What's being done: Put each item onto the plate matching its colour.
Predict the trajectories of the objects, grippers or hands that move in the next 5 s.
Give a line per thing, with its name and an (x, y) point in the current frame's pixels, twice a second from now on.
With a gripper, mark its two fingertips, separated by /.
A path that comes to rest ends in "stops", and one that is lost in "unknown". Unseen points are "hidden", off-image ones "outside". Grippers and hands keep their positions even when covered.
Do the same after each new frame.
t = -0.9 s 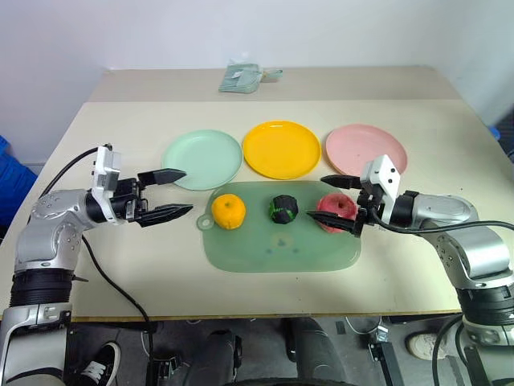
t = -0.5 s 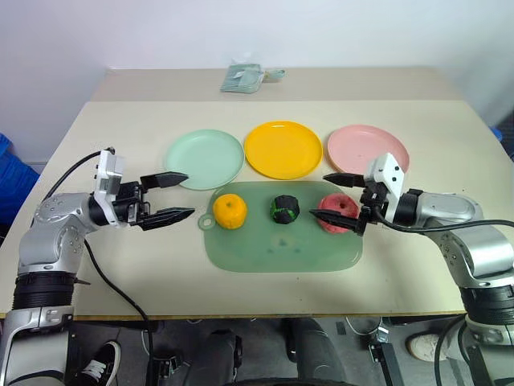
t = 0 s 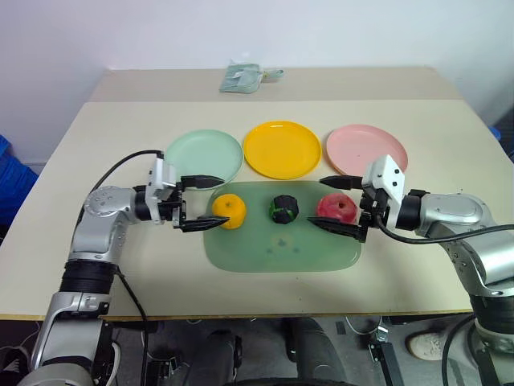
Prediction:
yellow-orange fruit: (229, 211) (229, 211) (240, 190) (259, 118) (278, 148) (278, 155) (279, 155) (279, 155) (280, 155) (281, 156) (273, 155)
dark green vegetable: (284, 209) (284, 209) (287, 210) (289, 210) (289, 210) (289, 210) (289, 210) (286, 203) (263, 170) (212, 155) (218, 169)
left gripper: (225, 182)/(230, 219) (223, 187)/(230, 223) (235, 172)/(244, 201) (254, 103)/(271, 127) (277, 131)/(293, 149) (285, 125)/(300, 155) (282, 176)/(288, 213) (287, 184)/(291, 216) (262, 162)/(273, 178) (210, 145)/(226, 162) (227, 170)/(234, 204)
right gripper: (319, 181)/(306, 219) (315, 180)/(304, 219) (323, 164)/(306, 199) (336, 142)/(312, 171) (336, 139)/(311, 170) (334, 144)/(311, 176) (330, 157)/(310, 191) (331, 162)/(313, 197) (331, 161)/(311, 195) (326, 161)/(308, 195) (343, 171)/(326, 204)

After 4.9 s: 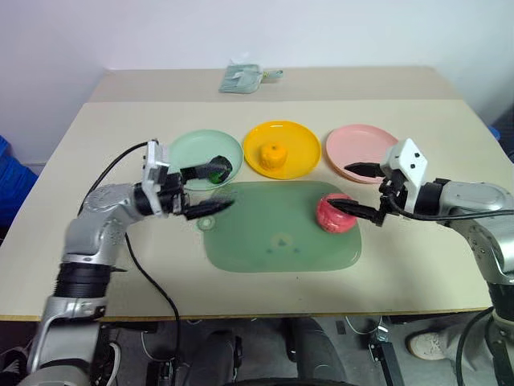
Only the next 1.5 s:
red apple: (337, 212) (337, 212) (352, 172) (368, 131)
left gripper: (226, 167)/(234, 201) (228, 181)/(233, 218) (227, 172)/(235, 207) (226, 159)/(237, 194)
right gripper: (344, 167)/(327, 201) (341, 188)/(324, 216) (357, 154)/(335, 176) (374, 115)/(346, 133)

